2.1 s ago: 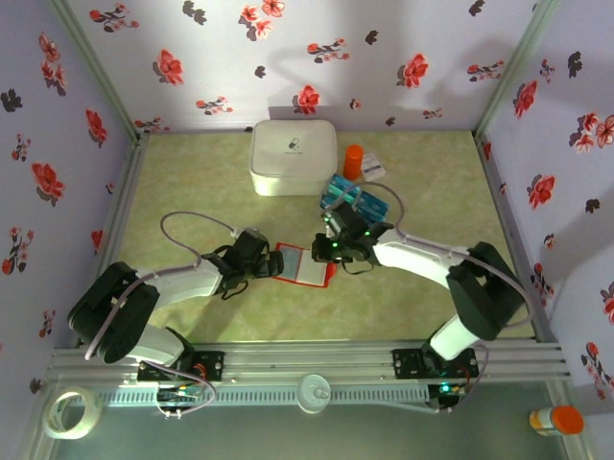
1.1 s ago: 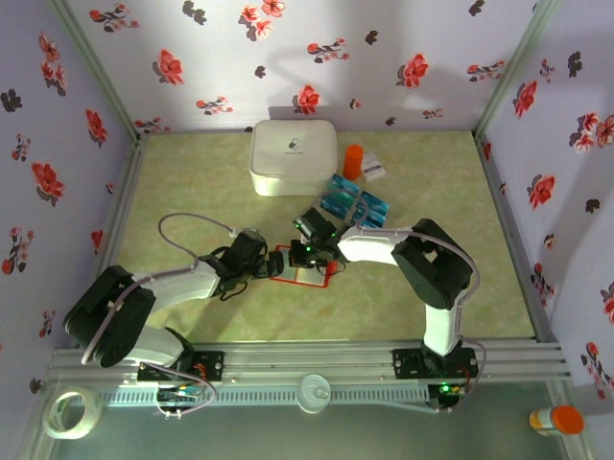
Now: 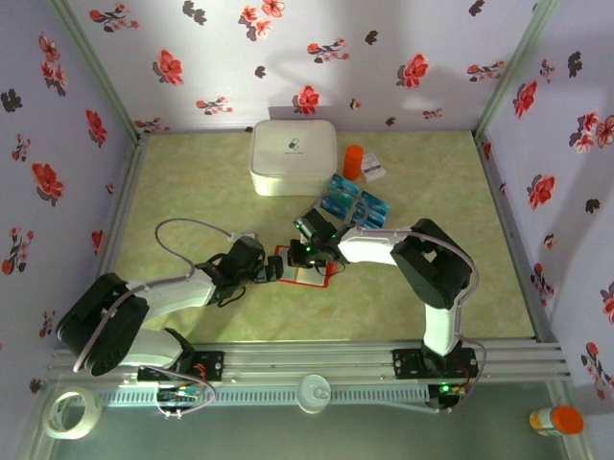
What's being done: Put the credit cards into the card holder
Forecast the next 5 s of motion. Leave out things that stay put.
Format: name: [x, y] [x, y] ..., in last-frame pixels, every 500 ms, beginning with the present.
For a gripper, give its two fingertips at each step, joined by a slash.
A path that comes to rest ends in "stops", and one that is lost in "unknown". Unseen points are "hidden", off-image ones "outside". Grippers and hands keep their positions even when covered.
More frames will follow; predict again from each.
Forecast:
teal credit card: hidden hidden hidden hidden hidden [360, 239] [360, 239] [360, 239] [355, 237] [335, 241] [315, 245]
robot's right gripper: [291, 261]/[291, 261] [291, 261]/[291, 262] [291, 261]/[291, 262] [290, 261]/[291, 261] [301, 236]/[310, 237] [350, 229]/[360, 228] [356, 233]/[366, 230] [359, 234]/[364, 232] [354, 235]/[354, 235] [342, 228]/[343, 228] [321, 248]/[322, 248]

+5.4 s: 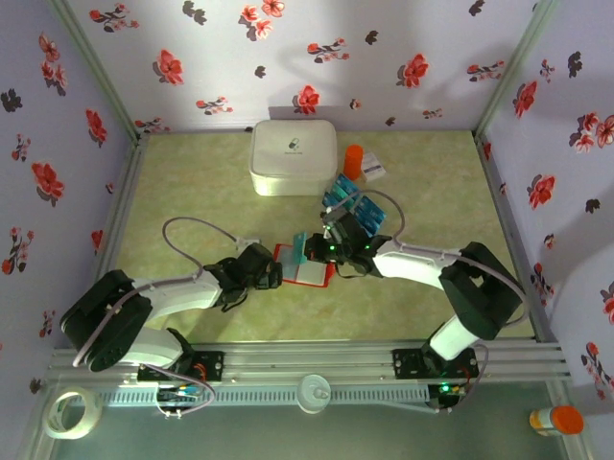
teal credit card: [299, 248] [299, 253] [298, 255] [301, 254] [306, 253] [309, 252] [307, 253] [305, 257] [305, 262] stops
robot's left gripper: [242, 271]/[274, 270] [238, 272]/[271, 272] [245, 258]/[277, 262] [245, 260]/[277, 266] stops
robot's right gripper: [306, 249]/[306, 249] [306, 255]/[306, 255] [307, 256]/[307, 256] [305, 255]/[305, 255] [313, 251]/[314, 251] [316, 252]/[317, 252] [314, 253]/[314, 254] [313, 259]/[313, 259] [312, 265]/[312, 265] [314, 268]/[315, 268] [314, 270]/[314, 270]

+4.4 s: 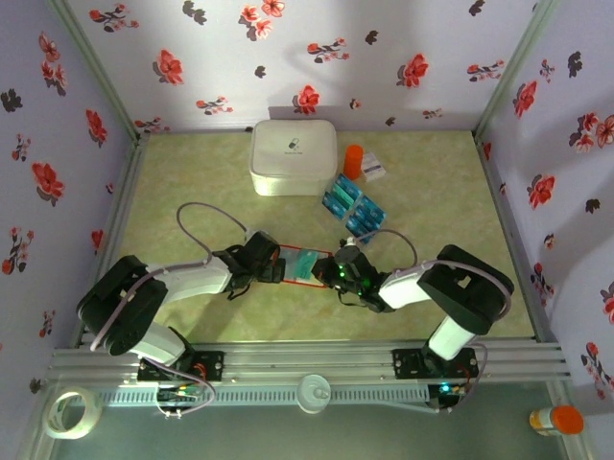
teal credit card: [306, 264] [306, 265] [304, 265] [304, 266] [299, 266] [294, 266] [289, 265] [285, 264] stops
robot's right gripper: [314, 267]/[314, 267] [315, 270]/[315, 270] [313, 269]/[313, 270] [312, 270]/[312, 271] [307, 270]/[308, 270] [301, 267]/[306, 269] [298, 261]/[298, 261] stops

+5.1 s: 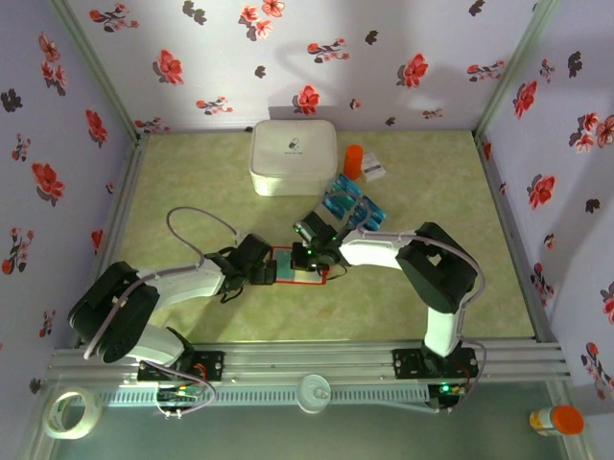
robot's left gripper: [235, 267]/[268, 269] [235, 267]/[268, 269] [234, 267]/[267, 268] [239, 247]/[273, 247] [258, 256]/[291, 259] [264, 261]/[297, 264] [267, 260]/[299, 263] [266, 265]/[299, 268] [265, 269]/[295, 272] stops
robot's right gripper: [296, 263]/[296, 264] [292, 262]/[292, 262] [307, 244]/[308, 244] [319, 250]/[320, 250] [319, 251]/[319, 251] [319, 252]/[319, 252] [313, 256]/[313, 256] [309, 257]/[309, 257] [303, 253]/[311, 254] stops

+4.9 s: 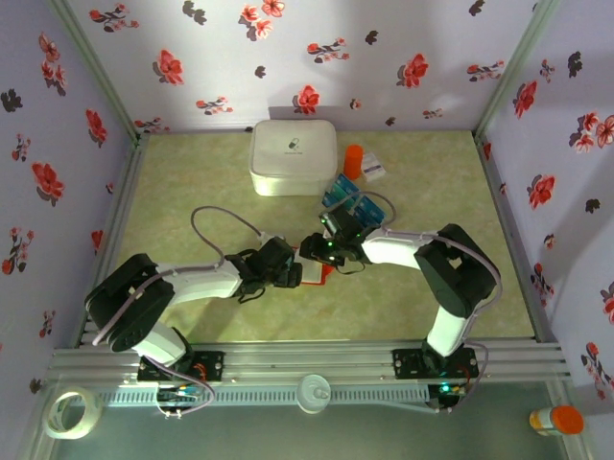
robot's left gripper: [265, 269]/[295, 272] [263, 268]/[295, 270] [242, 254]/[276, 253] [234, 255]/[267, 253] [234, 259]/[268, 257] [239, 261]/[272, 259] [241, 262]/[274, 261] [243, 265]/[276, 264] [241, 269]/[274, 268] stops
robot's right gripper: [303, 253]/[315, 257] [299, 252]/[310, 257] [277, 244]/[291, 249] [269, 250]/[283, 255] [271, 244]/[285, 250] [277, 239]/[291, 245] [272, 243]/[285, 250] [270, 241]/[283, 249] [274, 239]/[287, 246] [316, 216]/[332, 220] [350, 221]/[363, 219]

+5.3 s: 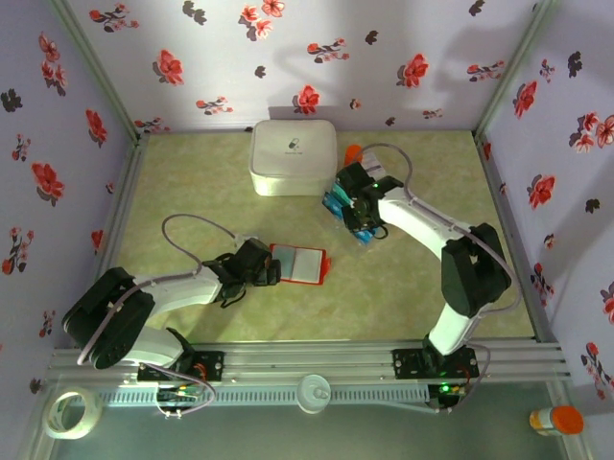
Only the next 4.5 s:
blue credit card: [360, 231] [360, 231] [355, 226] [330, 234] [303, 245] [294, 249] [294, 253] [294, 254] [300, 255] [304, 255]
robot's right gripper: [356, 224]/[365, 222] [357, 226]/[363, 225] [355, 224]/[355, 224] [332, 216]/[333, 216] [303, 243]/[303, 243] [299, 249]/[300, 249] [300, 252]/[300, 252] [299, 252]/[299, 252] [308, 250]/[309, 250] [311, 253]/[311, 253]

